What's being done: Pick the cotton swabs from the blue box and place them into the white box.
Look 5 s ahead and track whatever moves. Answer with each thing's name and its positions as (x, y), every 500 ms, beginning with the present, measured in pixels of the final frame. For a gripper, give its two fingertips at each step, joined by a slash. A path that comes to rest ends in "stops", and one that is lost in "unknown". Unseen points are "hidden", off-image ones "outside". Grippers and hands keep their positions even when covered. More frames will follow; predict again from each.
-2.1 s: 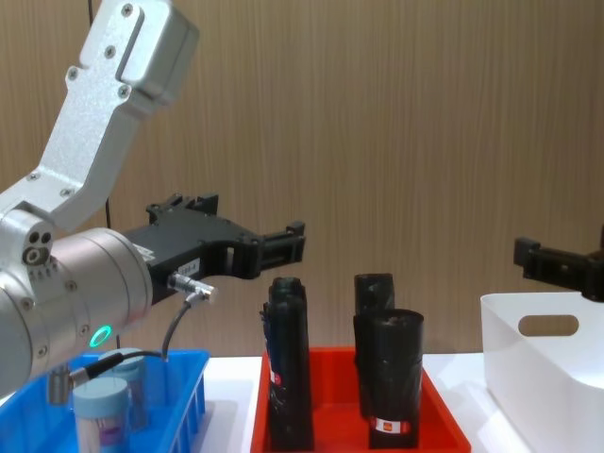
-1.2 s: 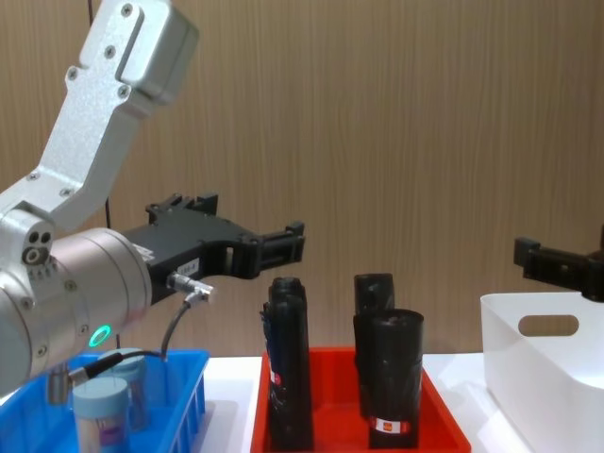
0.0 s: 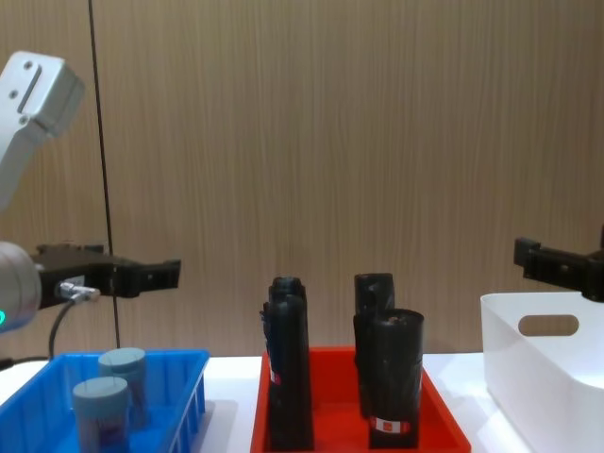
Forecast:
cotton swab jar with blue lid: (102, 421) (102, 421) (102, 421) (102, 421) (102, 421) (102, 421) (102, 421) (101, 420) (100, 416) (109, 380) (137, 335)
left gripper: (175, 269)/(97, 253) (152, 315)/(78, 307) (130, 355)/(59, 350) (113, 380)/(43, 373) (110, 385)/(41, 377) (119, 387)/(55, 378) (127, 394)/(67, 384) (132, 397)/(82, 387) (131, 388)/(98, 382) (139, 351)/(106, 347) (165, 307)/(129, 300)

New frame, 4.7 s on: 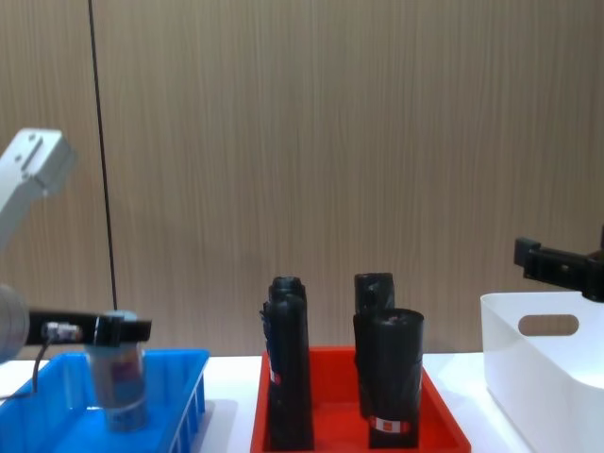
cotton swab jar with blue lid: (115, 360) (151, 319) (189, 289) (229, 286) (267, 279) (305, 272) (315, 272) stops
left gripper: (144, 330)/(110, 327) (179, 291)/(142, 282) (215, 260)/(176, 246) (251, 254)/(214, 237) (280, 246)/(253, 226) (309, 239)/(293, 214) (316, 241)/(305, 211) stops
right gripper: (522, 251)/(602, 237) (522, 251)/(602, 237) (522, 251)/(602, 237) (522, 251)/(602, 237) (522, 251)/(602, 237) (522, 251)/(602, 237) (521, 251)/(602, 236) (510, 245)/(592, 225) (493, 239)/(561, 210) (459, 251)/(511, 217) (414, 275)/(461, 236)

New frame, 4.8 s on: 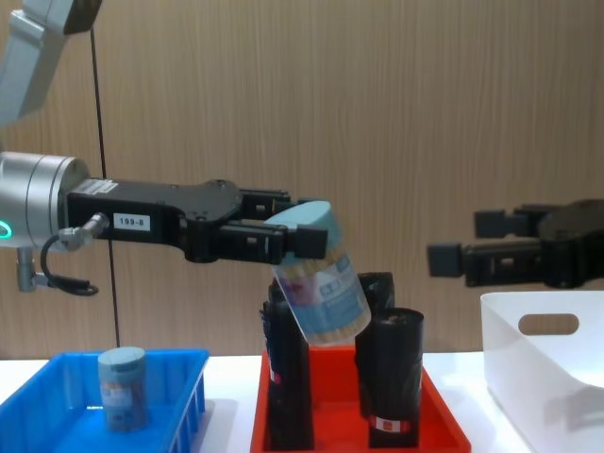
cotton swab jar with blue lid: (319, 273) (319, 273) (319, 273) (319, 273) (319, 273) (318, 273) (320, 271) (332, 268) (412, 257) (492, 246) (566, 241)
right gripper: (438, 260)/(484, 224) (387, 291)/(434, 250) (340, 318)/(387, 274) (315, 322)/(364, 279) (294, 320)/(349, 276) (288, 316)/(324, 283) (292, 312)/(327, 281) (307, 307)/(341, 278) (389, 293)/(423, 270) (470, 280)/(506, 261) (545, 271)/(580, 258)

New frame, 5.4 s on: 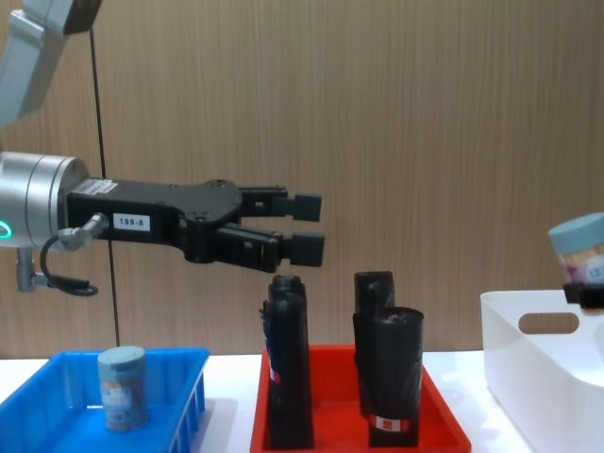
left gripper: (314, 250)/(311, 208) (314, 250)/(311, 208) (315, 250)/(312, 209) (336, 258)/(317, 215) (352, 263)/(318, 221) (359, 265)/(312, 224) (358, 264)/(300, 224) (349, 258)/(282, 221) (334, 250)/(260, 216) (316, 240)/(235, 210) (299, 230)/(212, 203)
right gripper: (571, 293)/(602, 281) (566, 310)/(602, 297) (563, 312)/(602, 298) (542, 308)/(600, 287) (525, 296)/(595, 273) (520, 271)/(600, 251) (522, 254)/(602, 239) stops

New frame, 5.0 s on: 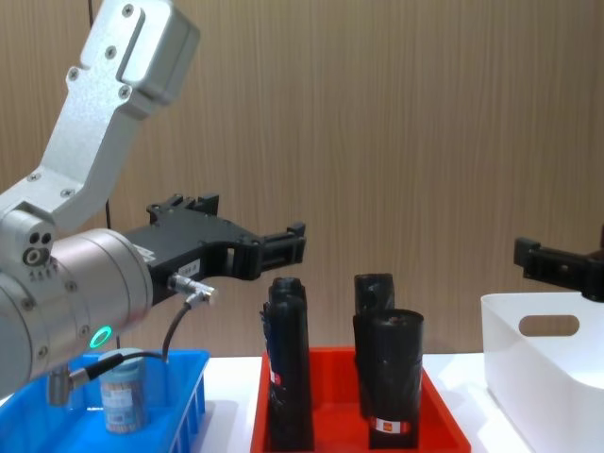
black garbage bag roll: (393, 389) (393, 389) (393, 389) (393, 389) (393, 389) (393, 389) (393, 389) (393, 389) (384, 383) (398, 338) (447, 275)
right gripper: (522, 251)/(602, 237) (522, 251)/(602, 237) (510, 276)/(592, 259) (474, 301)/(548, 281) (439, 326)/(504, 303) (404, 351)/(461, 326) (377, 360)/(436, 336) (364, 357)/(412, 337) (361, 346)/(389, 331) (380, 292)/(409, 280) (430, 226)/(462, 219)

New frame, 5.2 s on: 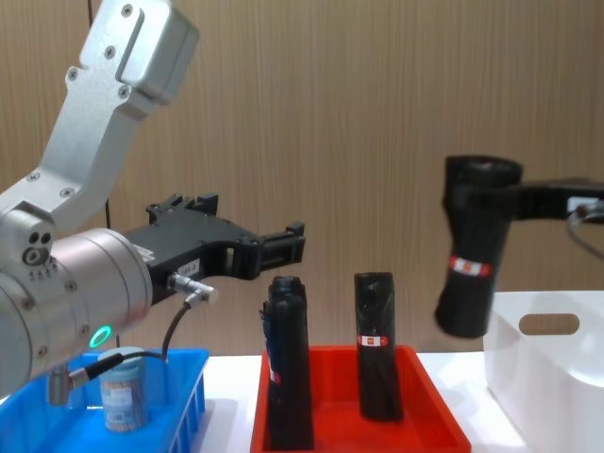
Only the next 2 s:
black garbage bag roll: (476, 244) (524, 247) (572, 250) (595, 306) (602, 371)
right gripper: (459, 196)/(492, 193) (507, 202)/(541, 198) (556, 207)/(591, 204) (562, 226)/(602, 221) (558, 230)/(602, 226)

